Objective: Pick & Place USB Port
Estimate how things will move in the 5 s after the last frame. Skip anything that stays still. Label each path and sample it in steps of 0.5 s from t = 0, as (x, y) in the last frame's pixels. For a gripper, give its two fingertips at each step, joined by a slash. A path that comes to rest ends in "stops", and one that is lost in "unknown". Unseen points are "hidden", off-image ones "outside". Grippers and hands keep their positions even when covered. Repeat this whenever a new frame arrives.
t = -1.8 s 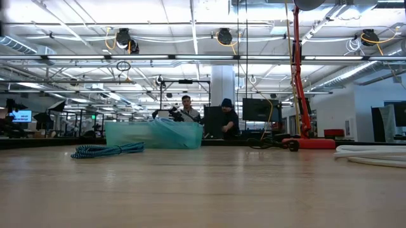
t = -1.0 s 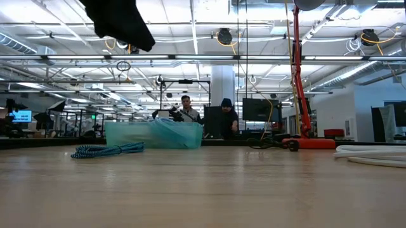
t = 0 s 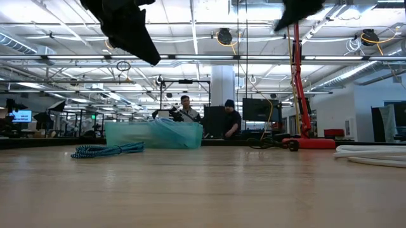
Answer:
white coiled cable: (384, 156) (384, 156) (387, 156) (387, 156) (388, 156) (389, 156) (390, 157) (391, 157) (391, 157) (392, 158) (361, 143)
robot's left gripper: (158, 62)/(160, 60) (140, 84)/(142, 81) (142, 77)/(144, 73) (142, 75)/(144, 70) (140, 74)/(142, 69) (140, 74)/(142, 69) (140, 74)/(142, 69) (137, 72)/(138, 67) (136, 72)/(137, 67) (133, 70)/(134, 64) (140, 66)/(143, 60)
robot's right gripper: (281, 3)/(271, 18) (363, 130)/(350, 127) outside outside/(405, 131) outside outside outside outside outside outside (378, 168)/(377, 168)

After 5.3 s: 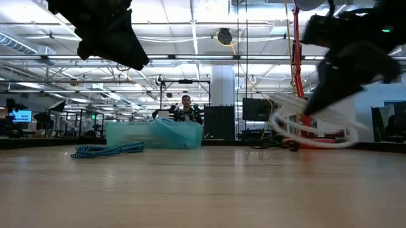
white coiled cable: (315, 121) (248, 84) (183, 75) (157, 90) (155, 96) (159, 107) (161, 114) (161, 118) (165, 120) (170, 121) (174, 122)
teal plastic bin: (154, 135) (154, 135) (154, 135) (154, 135) (154, 135) (154, 135) (154, 135) (154, 135) (157, 135) (160, 135) (163, 136)
robot's left gripper: (143, 67)/(148, 62) (137, 77)/(143, 74) (111, 66)/(116, 63) (88, 53)/(90, 46) (66, 42)/(64, 32) (68, 39)/(65, 28) (68, 38)/(65, 28) (70, 37)/(67, 27) (70, 37)/(68, 27) (70, 37)/(67, 27) (68, 35)/(65, 25)
robot's right gripper: (307, 112)/(307, 112) (232, 61)/(232, 61) (172, 61)/(173, 61) (141, 89)/(141, 89) (147, 89)/(148, 89) (148, 104)/(148, 104) (151, 113)/(151, 113) (148, 115)/(149, 115) (146, 115)/(147, 115) (157, 121)/(157, 121) (166, 121)/(167, 121)

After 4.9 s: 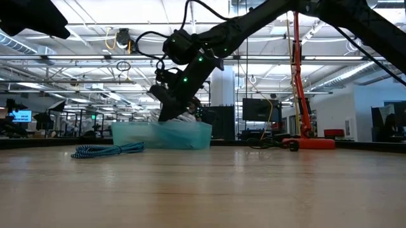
white coiled cable: (173, 122) (178, 122) (178, 122) (178, 122) (180, 123) (183, 124) stops
teal plastic bin: (162, 136) (169, 136) (169, 136) (169, 136) (170, 136) stops
robot's left gripper: (68, 35)/(65, 25) (68, 34)/(65, 23) (69, 32)/(65, 21) (69, 32)/(65, 21) (69, 32)/(66, 21) (71, 31)/(67, 20) (70, 31)/(66, 20) (68, 38)/(64, 27) (68, 38)/(64, 28) (68, 38)/(64, 28) (74, 40)/(72, 30)
robot's right gripper: (163, 124)/(164, 124) (165, 102)/(170, 102) (167, 85)/(174, 85) (194, 117)/(195, 117) (199, 129)/(199, 129) (193, 116)/(193, 116) (164, 87)/(164, 87) (163, 108)/(163, 108) (164, 120)/(164, 120) (155, 90)/(155, 90) (172, 23)/(172, 23)

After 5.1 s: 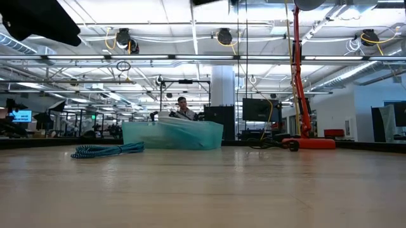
blue braided cable: (108, 150) (108, 150) (108, 150) (108, 150) (103, 149) (42, 58) hidden hidden hidden hidden hidden
robot's left gripper: (79, 42)/(77, 33) (105, 96)/(110, 92) (122, 115)/(131, 101) (118, 139)/(129, 140) (102, 157)/(106, 160) (43, 64)/(44, 64) outside outside outside outside outside
robot's right gripper: (186, 6)/(186, 6) outside outside outside outside outside outside outside outside stops

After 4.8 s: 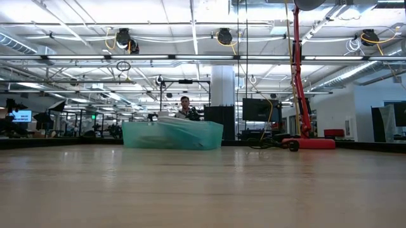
robot's left gripper: outside outside (56, 12)/(56, 10) (117, 41)/(117, 41) (131, 60)/(131, 60) (122, 82)/(122, 82) (118, 76)/(118, 76) (107, 63)/(106, 63) (101, 54)/(101, 54) stops

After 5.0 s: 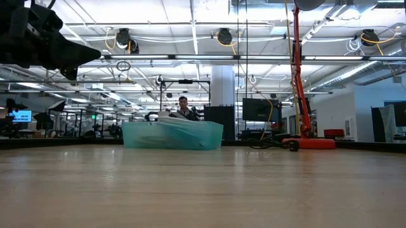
robot's right gripper: outside (205, 42)/(205, 42) (175, 93)/(175, 93) (177, 120)/(177, 120) (189, 124)/(189, 124) (196, 126)/(196, 126) (198, 126)/(198, 126) (182, 99)/(182, 99) (222, 5)/(222, 5) (294, 54)/(294, 54) (308, 70)/(308, 70)

